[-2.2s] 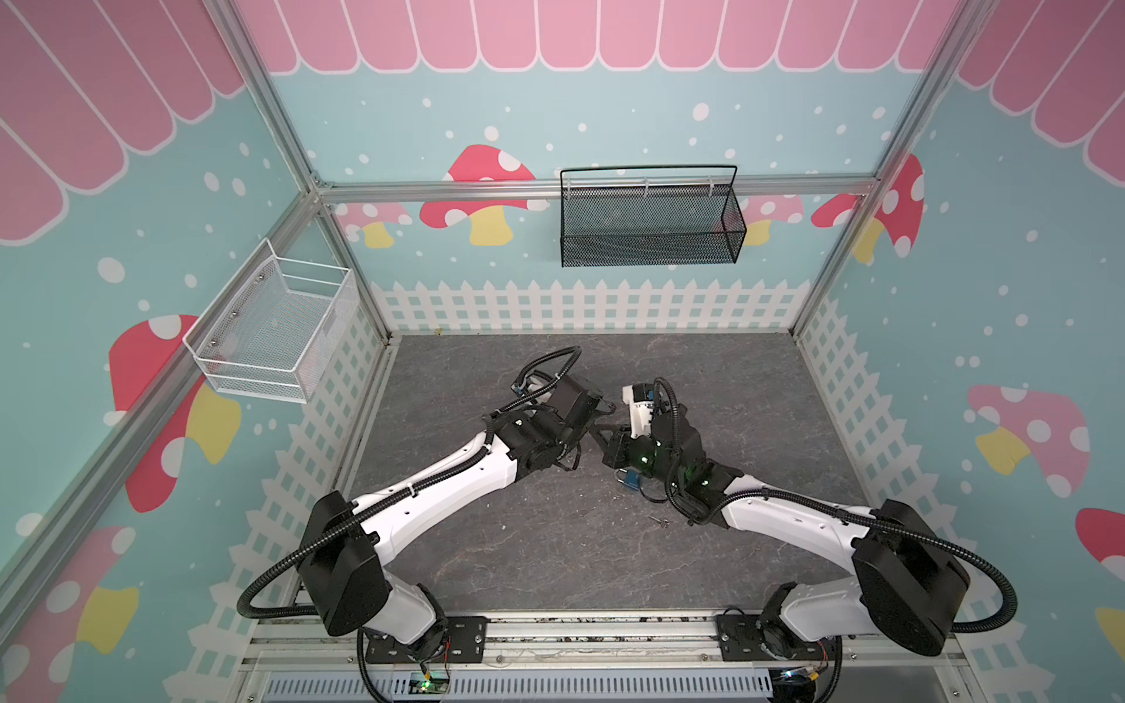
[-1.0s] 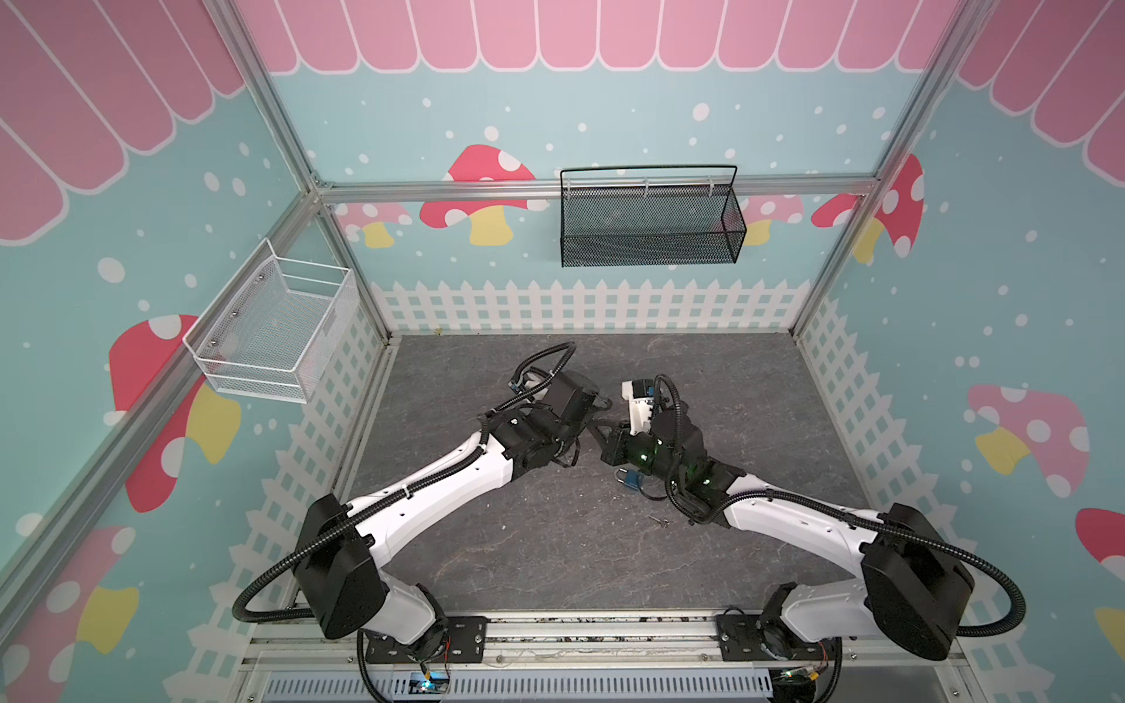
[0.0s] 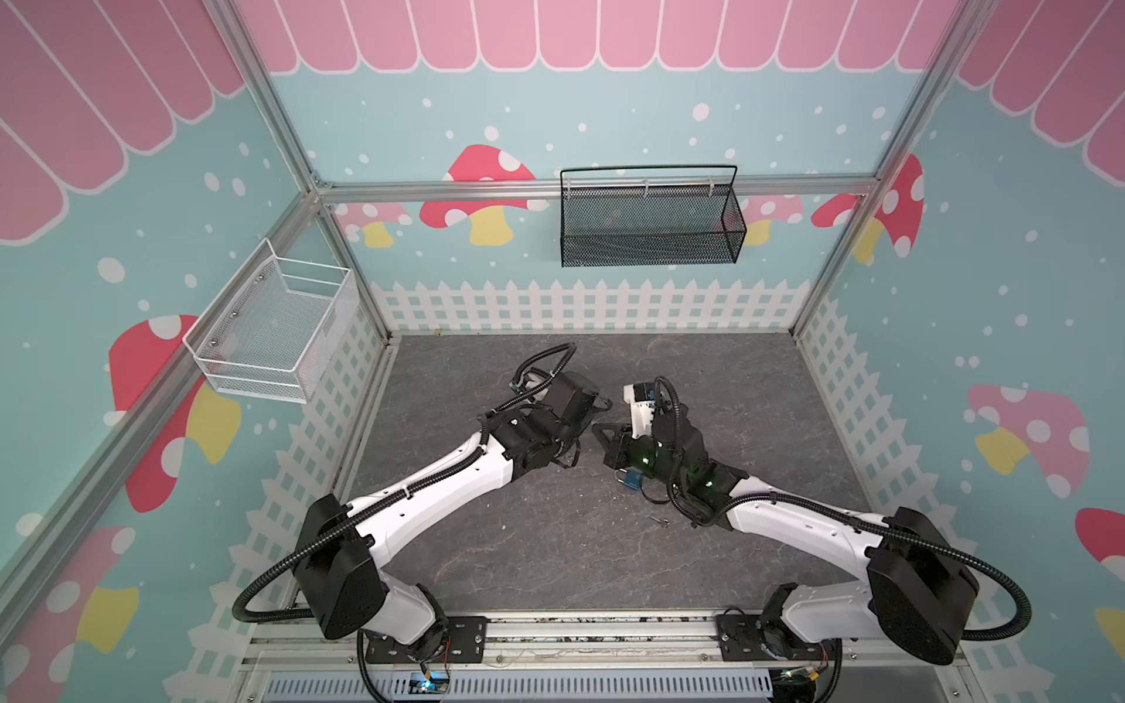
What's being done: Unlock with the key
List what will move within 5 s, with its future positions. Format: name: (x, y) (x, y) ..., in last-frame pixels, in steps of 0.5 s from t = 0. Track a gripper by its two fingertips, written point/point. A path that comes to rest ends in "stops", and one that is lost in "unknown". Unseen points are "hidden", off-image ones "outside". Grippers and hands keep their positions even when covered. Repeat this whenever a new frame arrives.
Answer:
robot's left gripper: (577, 410)/(582, 404) (577, 410)/(582, 404) (578, 409)/(582, 403) (578, 406)/(582, 400) (579, 406)/(584, 400) (544, 452)/(546, 445) (525, 450)/(523, 443) (528, 444)/(526, 437) (530, 442)/(528, 435) stops
robot's right gripper: (594, 427)/(594, 427) (592, 424)/(592, 424) (591, 423)/(591, 423) (590, 419)/(590, 419) (595, 414)/(595, 414) (572, 436)/(572, 436) (555, 438)/(555, 438) (545, 438)/(545, 438) stops

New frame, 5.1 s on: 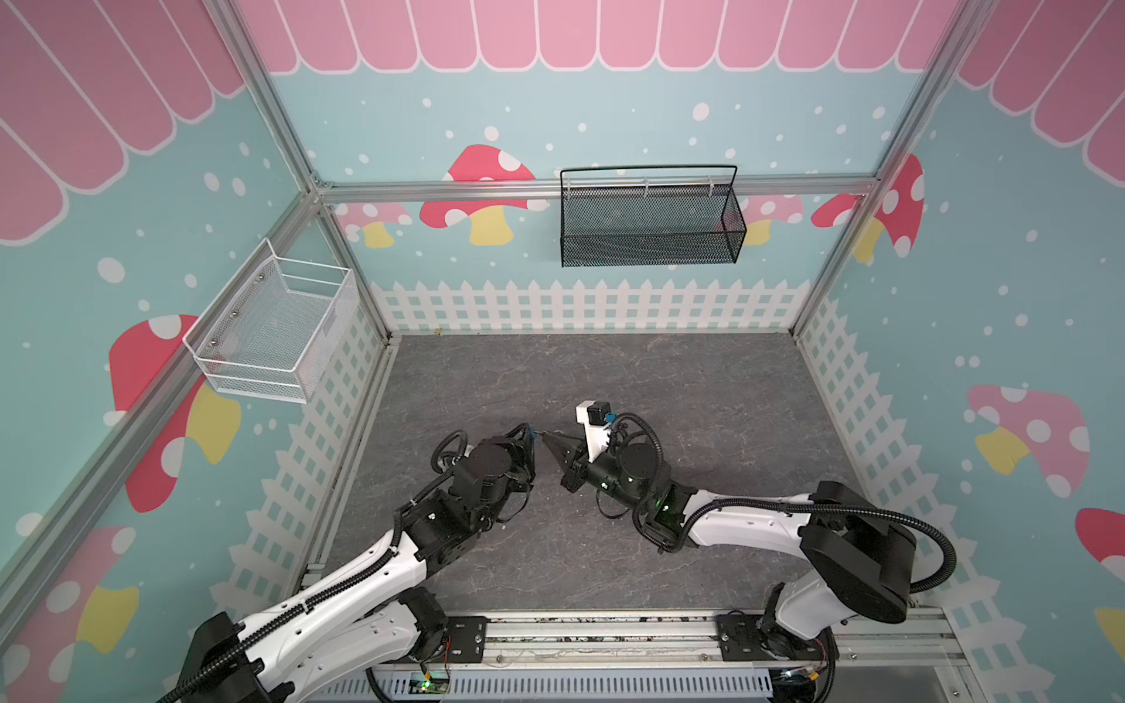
small blue padlock: (529, 432) (529, 432) (530, 431) (533, 427) (536, 424) (538, 425) (538, 425) (536, 424) (535, 418) (535, 412) (538, 407)
robot's left gripper: (531, 435)/(529, 428) (531, 433)/(529, 427) (531, 434)/(529, 427) (535, 428)/(533, 421) (538, 424)/(536, 417) (540, 424)/(538, 417) (539, 424)/(537, 417) (538, 424)/(536, 416) (534, 416)/(532, 409) (539, 411)/(539, 404) (539, 410)/(539, 403)

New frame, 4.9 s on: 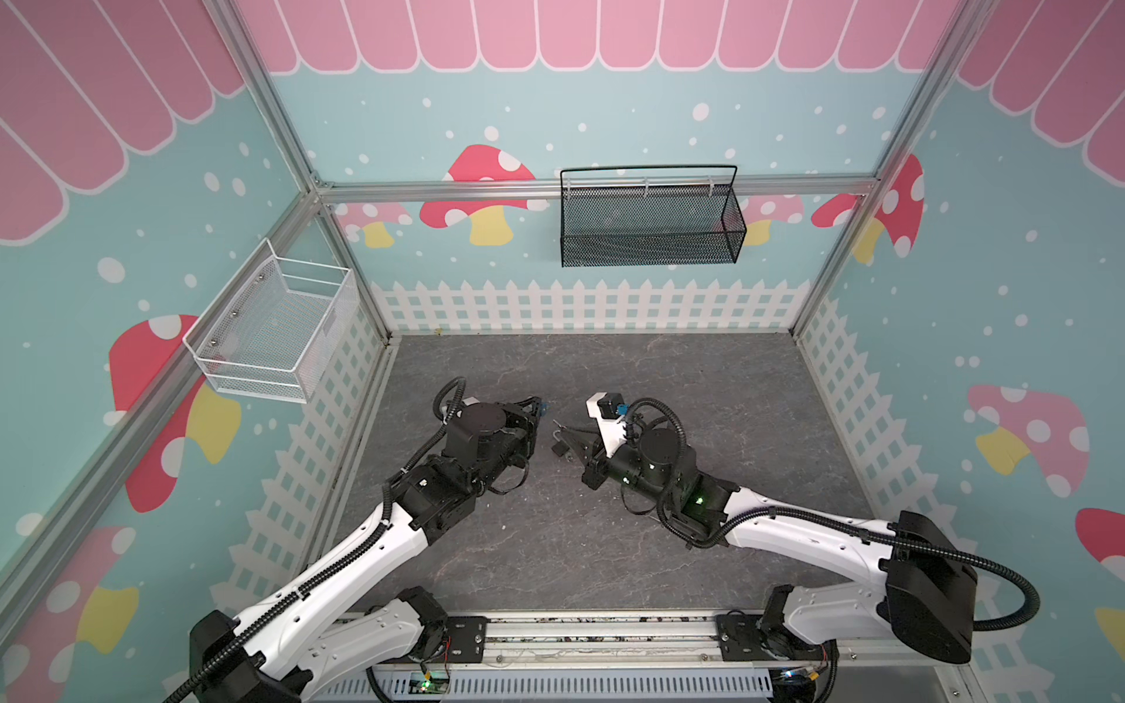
small silver key: (557, 424) (554, 417) (554, 415) (552, 415) (548, 411) stops

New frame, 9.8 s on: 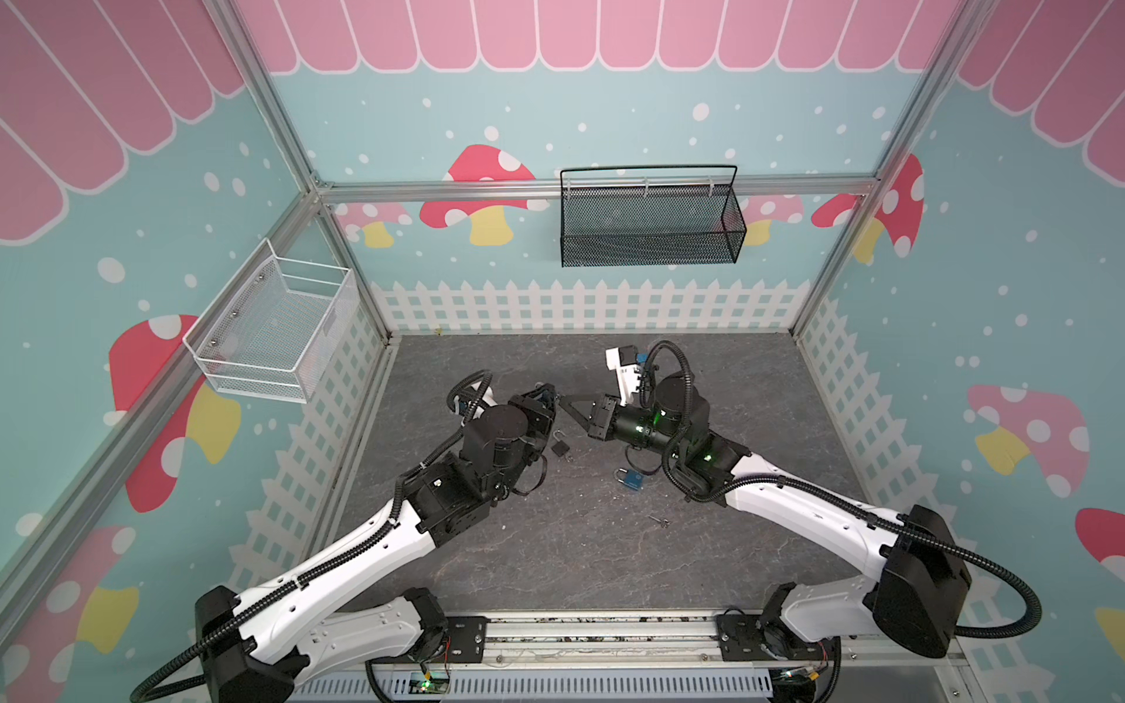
small blue padlock: hidden hidden (534, 448) (544, 445) (547, 445) (549, 445) (545, 445) (536, 445) hidden hidden (524, 506)
small silver key: (557, 397) (552, 408) (556, 428) hidden hidden hidden hidden hidden hidden hidden hidden
robot's left gripper: (551, 397)/(553, 390) (544, 403)/(547, 398) (529, 438)/(536, 439) (547, 443)/(554, 446) (550, 443)/(555, 447) (550, 445)/(556, 449) (548, 444)/(554, 448) (530, 458)/(536, 459) (521, 502)/(527, 501) (515, 496)/(540, 493) (529, 475)/(553, 468)
robot's right gripper: (561, 401)/(562, 401) (559, 410)/(563, 412) (572, 425)/(593, 416) (550, 435)/(574, 423) (548, 423)/(573, 410) (550, 429)/(576, 416) (564, 430)/(588, 418) (613, 461)/(639, 455) (647, 503)/(674, 505) (653, 515)/(677, 519) (660, 521)/(675, 526)

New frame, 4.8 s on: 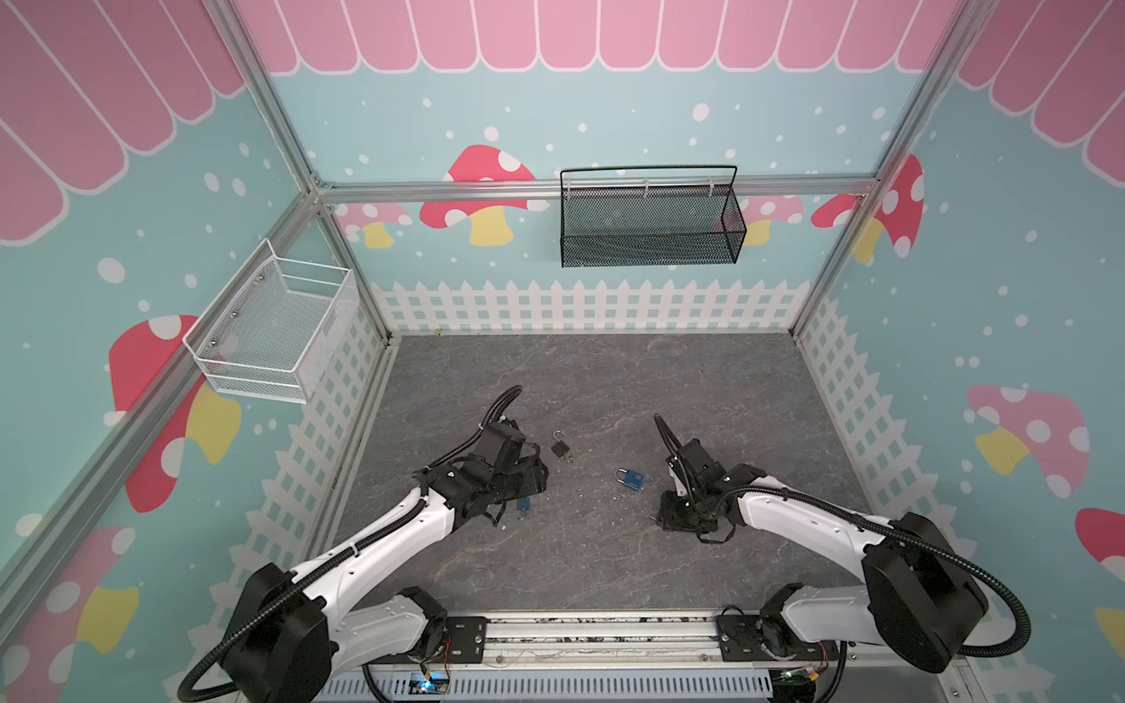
small silver key: hidden hidden hidden hidden hidden hidden hidden (621, 432) (622, 394) stops
robot's left gripper: (521, 478)/(546, 472) (537, 472)/(560, 463) (551, 471)/(572, 462) (569, 460)/(587, 449) (620, 454)/(636, 449) (634, 456)/(642, 454) (628, 451)/(636, 449) (572, 412)/(584, 402) (596, 405)/(611, 420) (626, 411)/(630, 417) (628, 413)/(633, 420)
robot's right gripper: (657, 519)/(674, 524) (660, 524)/(670, 527) (664, 522)/(664, 522) (658, 512)/(658, 513) (635, 472)/(636, 472) (637, 466)/(637, 466) (637, 466)/(637, 466) (622, 437)/(622, 437) (620, 400)/(620, 400) stops

